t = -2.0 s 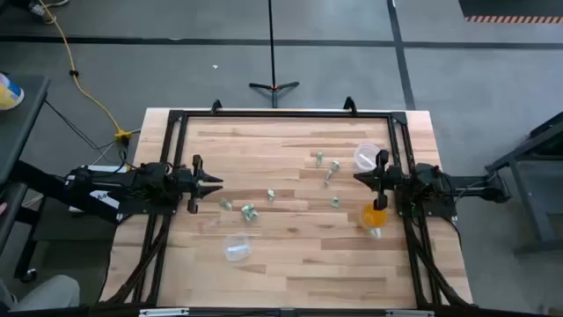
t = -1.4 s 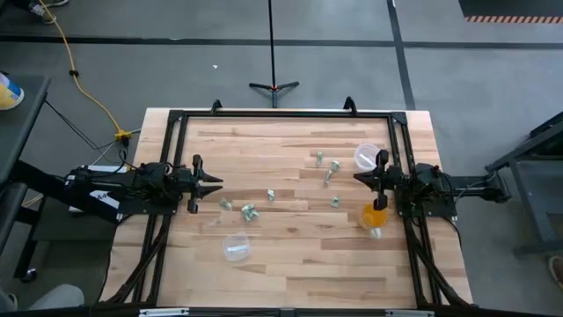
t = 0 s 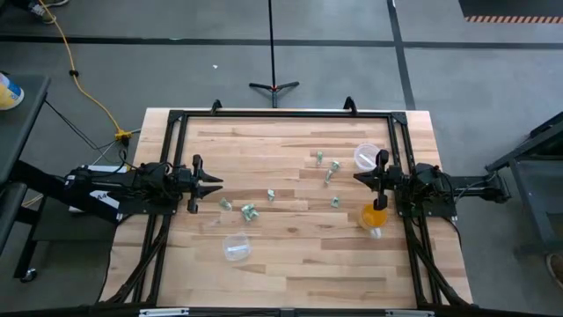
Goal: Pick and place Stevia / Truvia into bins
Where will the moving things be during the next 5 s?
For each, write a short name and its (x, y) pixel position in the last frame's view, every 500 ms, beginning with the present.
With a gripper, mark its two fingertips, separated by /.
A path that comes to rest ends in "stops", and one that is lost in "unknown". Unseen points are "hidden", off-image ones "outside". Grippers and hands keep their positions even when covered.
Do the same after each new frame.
robot's right gripper: (354, 176)/(354, 176) (354, 176)/(354, 176) (354, 176)/(354, 176) (354, 176)/(354, 175) (355, 162)/(356, 160) (341, 147)/(348, 138) (322, 146)/(329, 139) (316, 151)/(324, 146) (313, 157)/(320, 152) (316, 156)/(320, 153) (323, 147)/(323, 147)

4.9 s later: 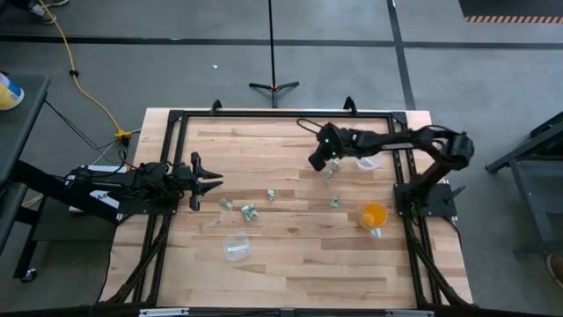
green sweetener packet: (329, 176) (329, 176) (329, 176) (329, 176) hidden hidden hidden hidden (369, 162) (366, 161) hidden
robot's right gripper: (318, 150)/(319, 149) (356, 149)/(357, 149) (365, 153)/(366, 152) (329, 162)/(333, 155) (323, 182)/(322, 173) (327, 184)/(325, 175) (326, 181)/(325, 177) (342, 158)/(342, 158) (364, 158)/(364, 157) (362, 158)/(364, 152) (353, 160)/(355, 153)

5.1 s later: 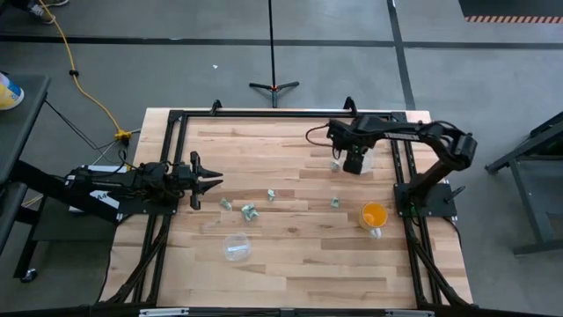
green sweetener packet: (335, 166) hidden hidden hidden hidden hidden hidden hidden hidden (357, 162) hidden
robot's right gripper: (355, 156)/(357, 149) (332, 169)/(331, 161) (333, 170)/(332, 160) (335, 171)/(334, 161) (332, 172)/(332, 163) (334, 171)/(333, 163) (334, 171)/(334, 165) (333, 159)/(333, 158) (356, 158)/(357, 157) (349, 166)/(351, 157) (333, 197)/(331, 187)

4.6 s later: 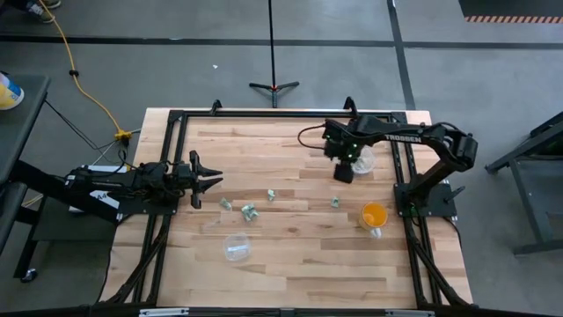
green sweetener packet: (334, 203) hidden hidden hidden hidden hidden hidden (357, 161) hidden (357, 161) (357, 161)
robot's right gripper: (339, 173)/(341, 164) (333, 199)/(330, 189) (334, 206)/(332, 196) (336, 206)/(333, 196) (335, 203)/(334, 199) (339, 187)/(339, 186) (361, 158)/(361, 158) (334, 154)/(334, 151) (344, 150)/(344, 149) (359, 156)/(359, 156) (354, 160)/(354, 159)

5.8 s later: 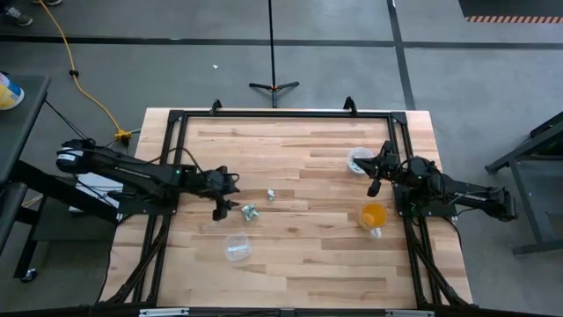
green sweetener packet: hidden (225, 204) (225, 204) (229, 205) (233, 207) (237, 209) (235, 225) (233, 241) (232, 249) stops
robot's left gripper: (240, 191)/(240, 205) (223, 195)/(224, 207) (223, 194)/(224, 206) (224, 195)/(225, 207) (224, 202)/(225, 206) (235, 204)/(235, 205) (239, 231)/(238, 232) (242, 236)/(241, 239) (247, 205)/(250, 221) (247, 198)/(251, 210) (246, 199)/(249, 211)

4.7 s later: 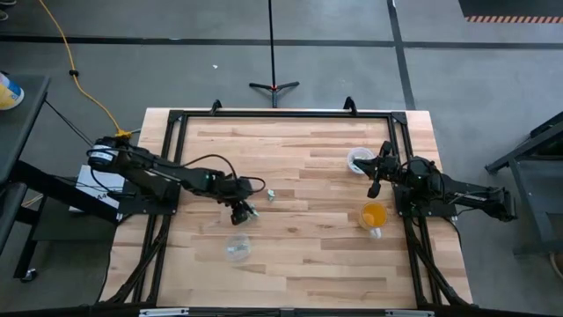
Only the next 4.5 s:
green sweetener packet: (247, 211) (248, 211) (250, 213) (249, 222) (243, 237) (238, 247) stops
robot's left gripper: (246, 198)/(250, 210) (248, 200)/(249, 209) (257, 203)/(257, 205) (256, 222)/(255, 224) (240, 239)/(239, 244) (242, 201)/(244, 209) (245, 203)/(243, 217) (245, 206)/(243, 217) (244, 210)/(243, 219) (245, 213)/(245, 214)

